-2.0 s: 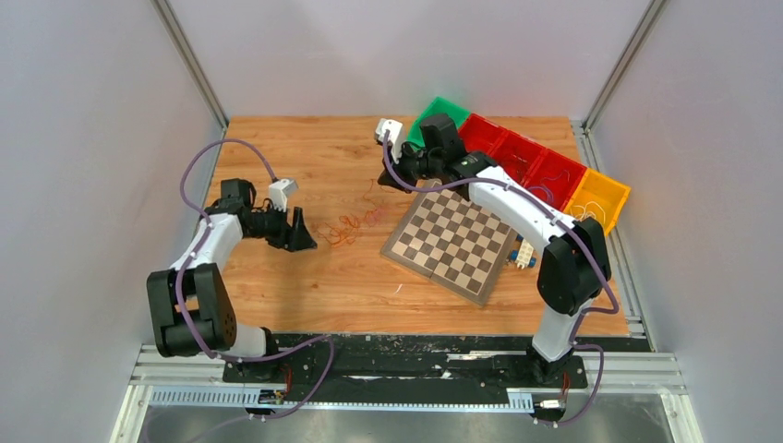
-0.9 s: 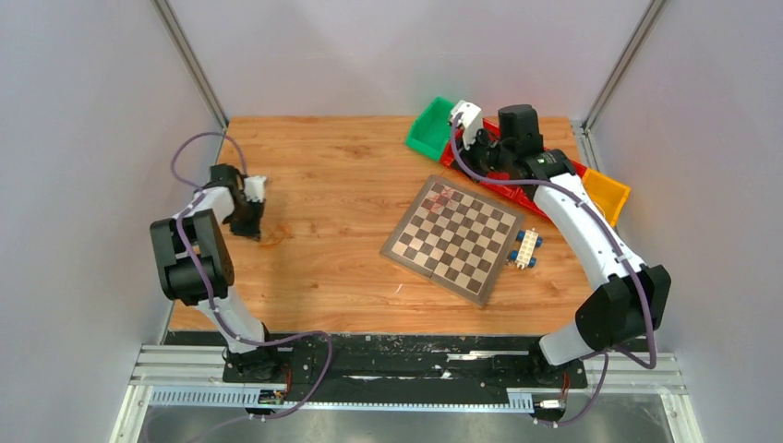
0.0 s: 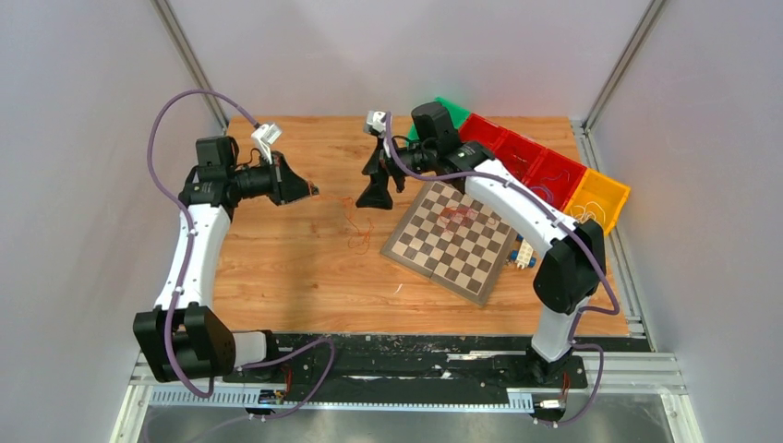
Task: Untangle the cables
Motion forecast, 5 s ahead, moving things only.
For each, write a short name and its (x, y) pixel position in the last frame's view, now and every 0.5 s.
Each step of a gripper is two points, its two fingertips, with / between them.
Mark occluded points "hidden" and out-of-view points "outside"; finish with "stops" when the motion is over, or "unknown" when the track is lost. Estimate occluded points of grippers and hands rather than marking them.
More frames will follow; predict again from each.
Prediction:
orange cable: (355, 223) (358, 218) (380, 193) (397, 145) (409, 115) (432, 115) (460, 123) (476, 131) (477, 137) (473, 145) (471, 147)
robot's left gripper: (319, 189)/(319, 189) (324, 173)/(324, 173) (302, 168)/(302, 168) (347, 201)/(350, 202) (322, 193)/(341, 195) (321, 196)/(341, 198) (322, 197)/(341, 199) stops
robot's right gripper: (355, 206)/(361, 176) (331, 214)/(332, 210) (355, 179)/(355, 179) (360, 137)/(361, 136) (405, 91)/(406, 91) (433, 97)/(433, 96) (469, 97)/(469, 97) (482, 110)/(483, 109) (497, 122)/(497, 122) (492, 118)/(495, 115) (479, 143)/(497, 129)

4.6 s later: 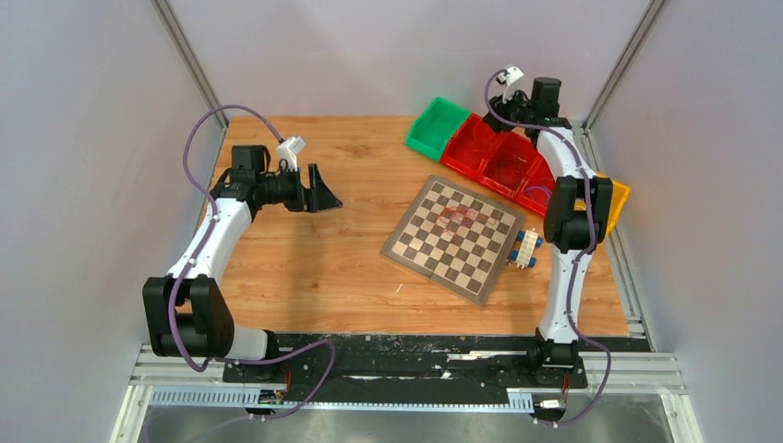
red cable: (458, 215) (458, 215) (458, 215) (441, 216) (399, 219) (379, 195) (390, 139) (412, 102) (460, 73) (467, 69) (530, 59)
thin pink cable: (456, 217) (456, 217) (456, 217) (440, 218) (399, 223) (370, 218) (348, 217) (329, 247) (290, 258) (268, 265) (250, 271)
robot's left gripper: (322, 202)/(341, 203) (323, 203)/(342, 204) (324, 202)/(342, 205) (332, 208)/(347, 213) (364, 231)/(375, 242) (372, 222)/(373, 224) (341, 243)/(341, 243) (326, 244)/(326, 244) (285, 247)/(285, 247) (267, 252)/(267, 252) (245, 257)/(245, 257)
robot's right gripper: (485, 119)/(493, 113) (477, 148)/(495, 132) (442, 214)/(450, 198) (418, 213)/(419, 213) (377, 215)/(377, 215) (360, 198)/(360, 197) (397, 96)/(397, 95) (434, 47)/(435, 46) (482, 18)/(483, 18) (494, 26)/(495, 26) (541, 18)/(542, 18)

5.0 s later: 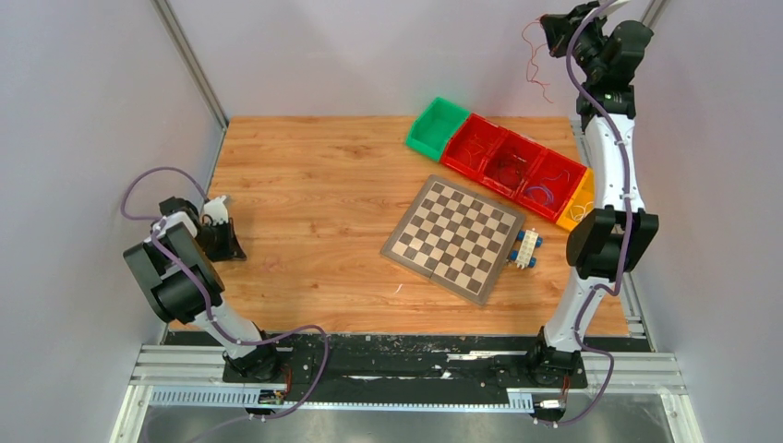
red cable: (535, 59) (494, 76) (477, 117) (471, 140) stops
thin pink cable: (248, 272) (273, 278) (295, 259) (294, 252) (327, 231) (342, 240) (357, 251) (361, 253) (361, 253) (365, 238) (402, 157)
robot's left gripper: (245, 257)/(245, 257) (269, 244)/(269, 244) (284, 237)/(284, 237) (288, 234)/(288, 234) (316, 211)/(316, 211) (339, 228)/(339, 228) (337, 253)/(347, 256) (294, 230)/(311, 227) (294, 227)/(312, 221) stops
robot's right gripper: (541, 18)/(542, 17) (516, 40)/(517, 40) (486, 85)/(487, 84) (470, 105)/(476, 101) (446, 131)/(464, 118) (410, 164)/(422, 147) (391, 208)/(398, 185) (359, 255)/(356, 224) (363, 266)/(361, 241) (358, 238)/(358, 237) (399, 130)/(399, 130)

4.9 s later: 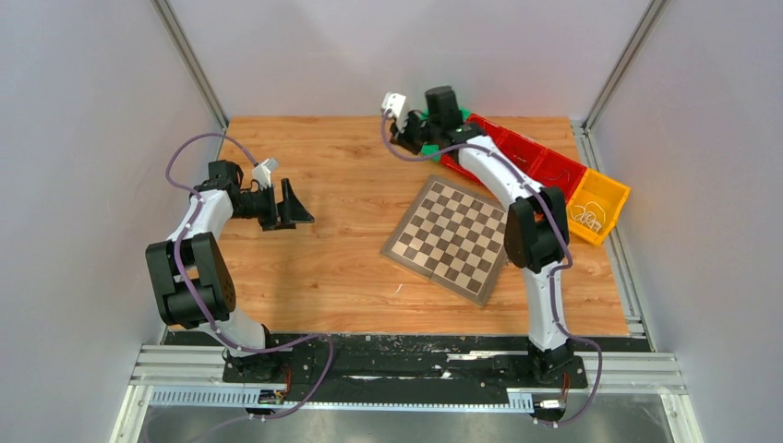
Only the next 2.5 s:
thin pink cable: (398, 162) (424, 136) stops
robot's left gripper: (296, 225)/(313, 219) (297, 222)/(314, 216) (296, 220)/(313, 214) (290, 217)/(309, 213) (271, 186)/(299, 190) (279, 217)/(307, 218)
robot's right gripper: (389, 144)/(389, 143) (422, 124)/(422, 123) (426, 125)/(435, 114) (429, 115)/(449, 91) (477, 122)/(509, 99) (487, 206)/(518, 193)

